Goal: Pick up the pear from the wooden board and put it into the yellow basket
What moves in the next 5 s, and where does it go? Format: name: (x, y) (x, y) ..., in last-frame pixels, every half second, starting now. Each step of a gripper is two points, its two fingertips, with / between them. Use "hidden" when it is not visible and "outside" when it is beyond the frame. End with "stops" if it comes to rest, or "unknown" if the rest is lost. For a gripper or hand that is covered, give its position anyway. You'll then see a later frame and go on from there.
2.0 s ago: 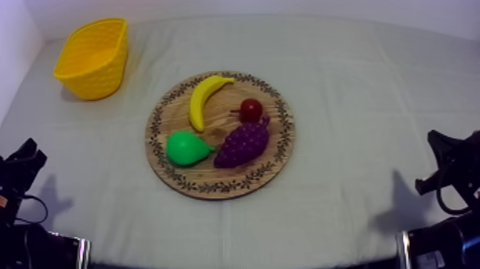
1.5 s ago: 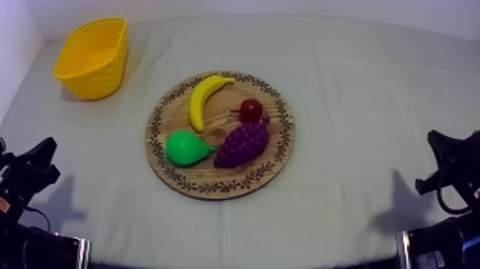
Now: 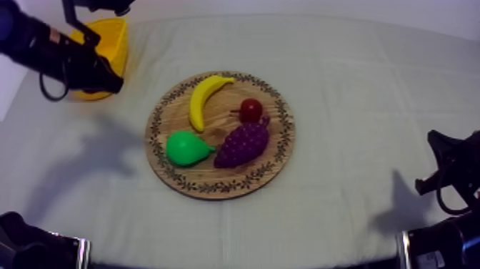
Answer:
green toy pear: (188, 149) (188, 149) (188, 149) (188, 149) (188, 149) (188, 149) (188, 149) (188, 149) (190, 148) (190, 145) (197, 126)
robot's left gripper: (117, 94)/(117, 94) (142, 80)/(142, 80) (151, 92)/(151, 92) (150, 89)/(154, 110) (150, 87)/(158, 134) (156, 102)/(162, 147) (164, 115)/(171, 155) (175, 126)/(181, 166) (180, 135)/(187, 173) (177, 139)/(186, 165) (181, 122)/(190, 151)

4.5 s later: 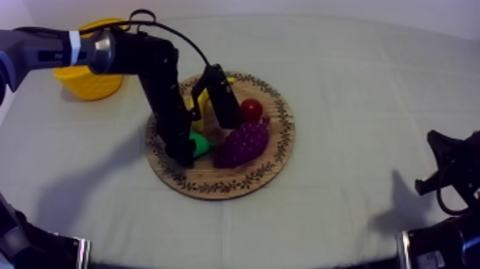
green toy pear: (190, 145) (197, 126) (189, 98) (176, 70) (137, 43) (89, 15) (78, 1) (79, 20) (82, 37) (83, 50) (80, 64)
robot's left gripper: (177, 139)/(186, 165) (181, 122)/(190, 151) (175, 86)/(190, 117) (164, 79)/(194, 95) (125, 56)/(158, 56) (79, 30)/(108, 26) (69, 14)/(96, 8) (70, 31)/(95, 26) (75, 47)/(98, 43) (78, 58)/(105, 55) (76, 56)/(108, 53)

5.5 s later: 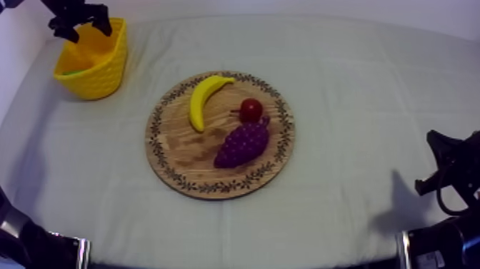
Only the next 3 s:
green toy pear: (77, 77) (82, 71) (88, 65) stops
robot's left gripper: (75, 46)/(109, 41) (49, 50)/(82, 45) (32, 57)/(61, 53) (19, 66)/(41, 64) (10, 90)/(28, 90) (19, 121)/(29, 121) (33, 141)/(34, 141)

